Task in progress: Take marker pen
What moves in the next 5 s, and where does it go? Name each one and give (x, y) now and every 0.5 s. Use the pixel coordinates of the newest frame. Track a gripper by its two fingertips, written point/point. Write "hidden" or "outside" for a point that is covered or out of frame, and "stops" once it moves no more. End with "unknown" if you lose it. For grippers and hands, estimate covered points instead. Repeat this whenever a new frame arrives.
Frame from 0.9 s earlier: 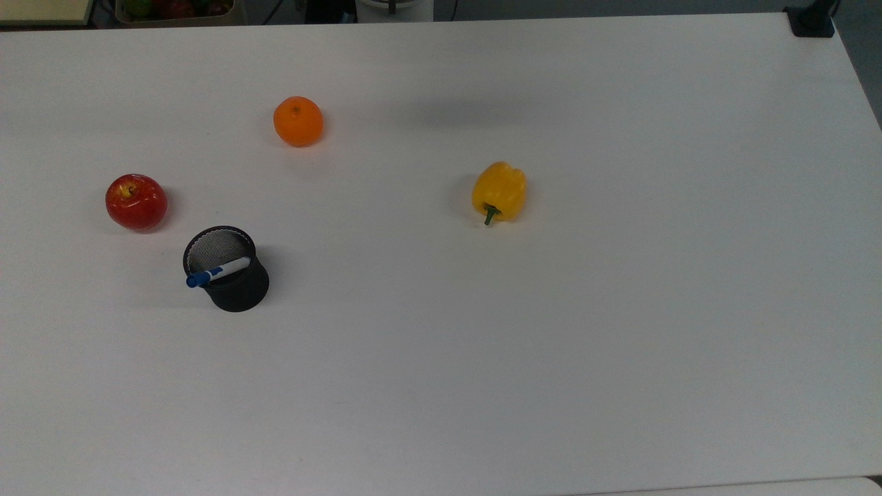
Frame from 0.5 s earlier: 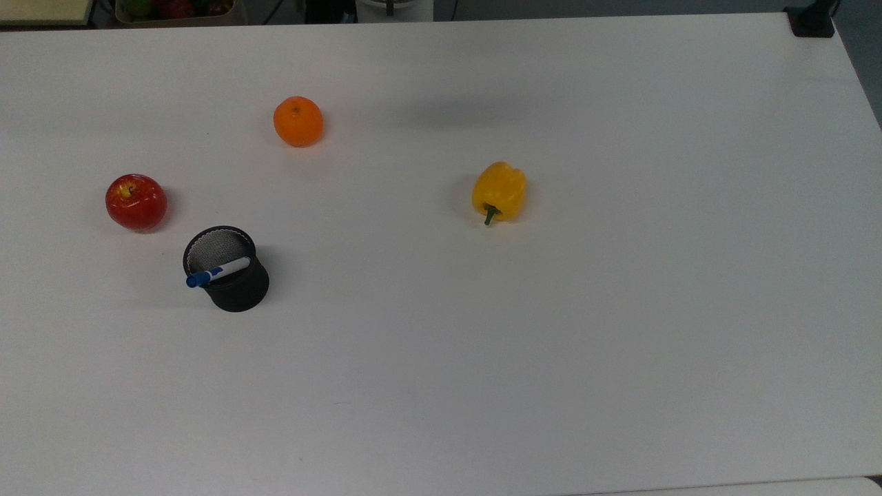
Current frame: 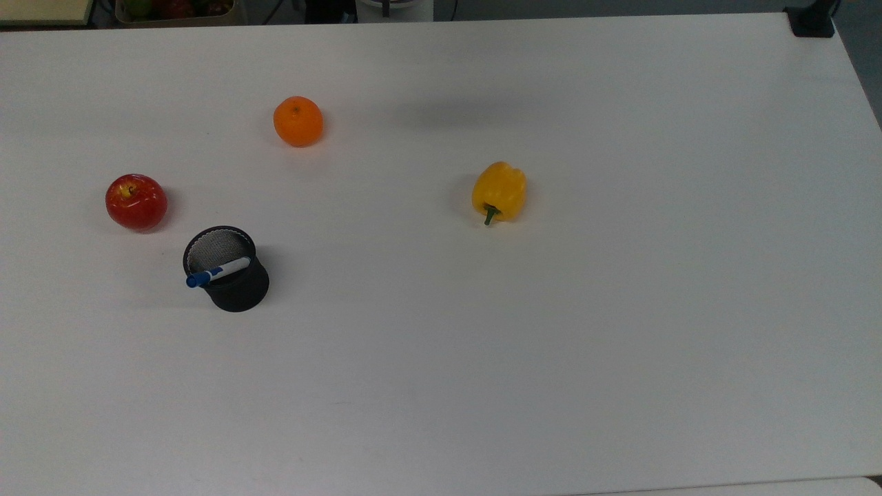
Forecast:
blue and white marker pen: (219, 273) (219, 273) (219, 273) (219, 273) (219, 273) (219, 273) (218, 273) (212, 270) (206, 267) (180, 238) (240, 179)
gripper: (301, 7)/(381, 12) (248, 49)/(327, 60) (189, 158)/(263, 174) (173, 224)/(244, 241) (164, 263)/(223, 279) (180, 277)/(210, 285) (184, 283)/(205, 289) (188, 284)/(202, 288) (182, 280)/(195, 284) (147, 245)/(161, 249) (205, 201)/(220, 204)

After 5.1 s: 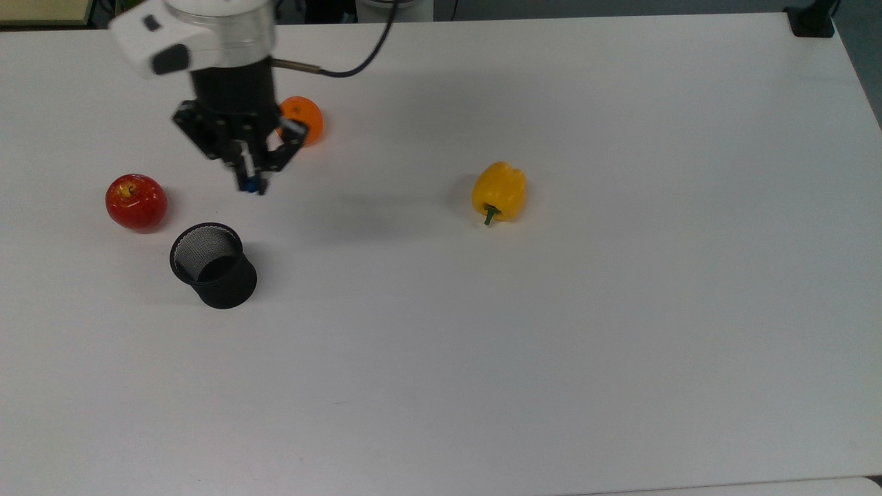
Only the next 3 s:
blue and white marker pen: (255, 165) (368, 130) (397, 131) (400, 161) (401, 183) stops
gripper: (243, 189)/(257, 191) (360, 160)/(373, 161) (392, 171)/(404, 171) (403, 197)/(416, 197) (382, 195)/(437, 194) (374, 168)/(440, 167) (350, 50)/(425, 51)

